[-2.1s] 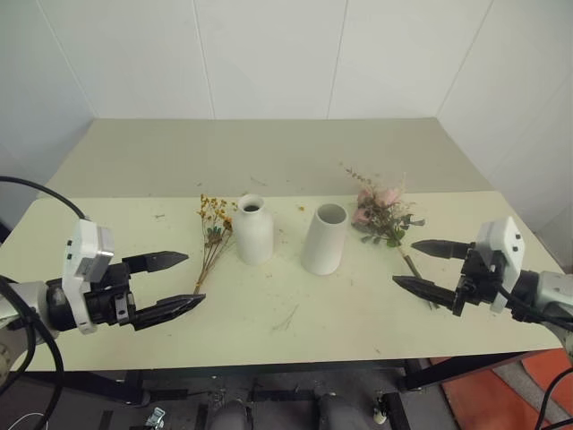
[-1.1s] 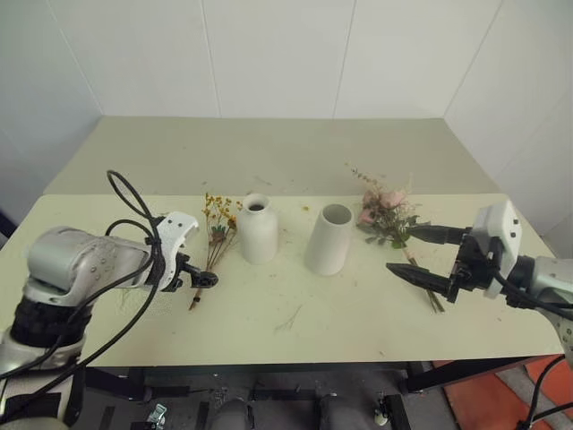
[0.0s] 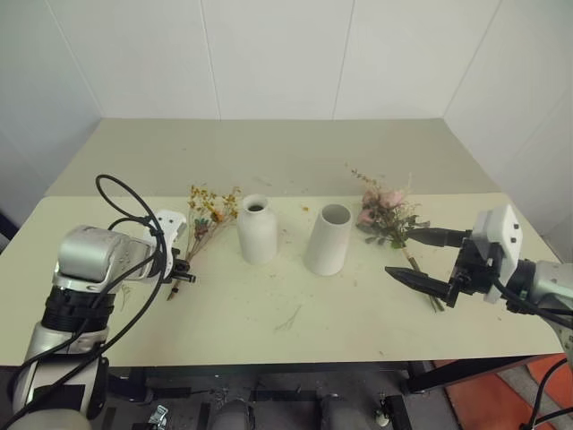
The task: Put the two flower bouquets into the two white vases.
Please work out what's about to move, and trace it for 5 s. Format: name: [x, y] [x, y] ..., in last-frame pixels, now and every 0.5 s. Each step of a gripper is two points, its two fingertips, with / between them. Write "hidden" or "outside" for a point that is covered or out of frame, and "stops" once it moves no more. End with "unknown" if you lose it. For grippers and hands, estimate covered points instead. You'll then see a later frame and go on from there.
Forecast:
yellow flower bouquet: [203, 228] [223, 154] [254, 77] [270, 58] [273, 77] [276, 95] [269, 139] [260, 154] [252, 167] stops
pink rose bouquet: [390, 225] [390, 225] [390, 225] [390, 225] [390, 225] [390, 225] [390, 225] [390, 225] [390, 225] [391, 222] [400, 183]
left gripper: [191, 276]/[195, 279] [215, 217]/[219, 220] [250, 154]/[254, 157] [265, 140]/[269, 143] [263, 158]/[267, 161] [261, 176]/[266, 179] [252, 193]/[260, 205] [234, 208]/[245, 235] [220, 219]/[233, 260] stops
right gripper: [405, 233]/[385, 268] [403, 231]/[383, 266] [401, 228]/[381, 263] [400, 226]/[380, 262] [401, 225]/[380, 260] [401, 224]/[380, 258] [404, 226]/[383, 258] [412, 234]/[390, 261] [416, 244]/[396, 263] [403, 256]/[396, 260] [401, 221]/[397, 223]

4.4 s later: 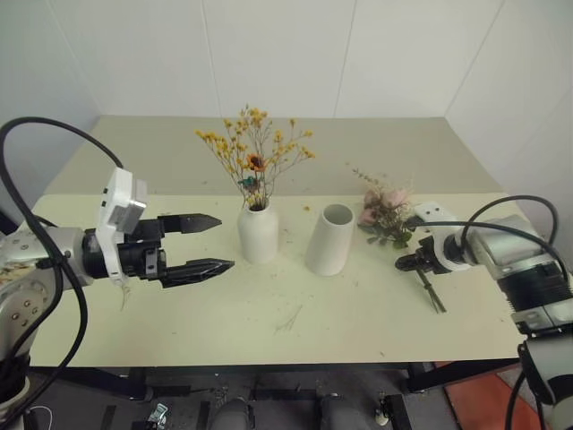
pink rose bouquet: [390, 225] [392, 209] [431, 81] [381, 54] [358, 77] [369, 62] [380, 49] [375, 61] [375, 64] [369, 85] [356, 125]
tapered white vase: [327, 239] [327, 239] [327, 239] [327, 239] [327, 239] [322, 237] [312, 269] [305, 265] [307, 259] stops
left gripper: [222, 222]/[235, 262] [219, 223]/[233, 263] [216, 214]/[231, 252] stops
right gripper: [404, 260]/[395, 264] [402, 240]/[398, 243] [396, 143]/[392, 146] [345, 128]/[341, 131] [328, 155]/[324, 157] [333, 140]/[328, 143] [340, 124]/[337, 126] [336, 137]/[332, 139] [336, 140]/[332, 142] [337, 152]/[328, 159] [335, 176]/[318, 192]

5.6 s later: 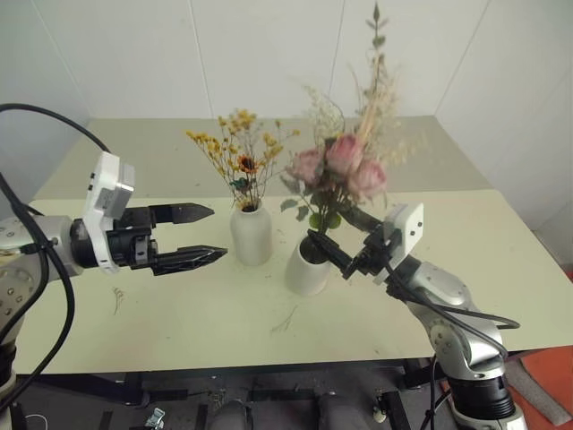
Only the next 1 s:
pink rose bouquet: [340, 173] [353, 176] [362, 178]
right gripper: [334, 206]/[307, 231] [346, 203]/[315, 228] [364, 203]/[331, 230]

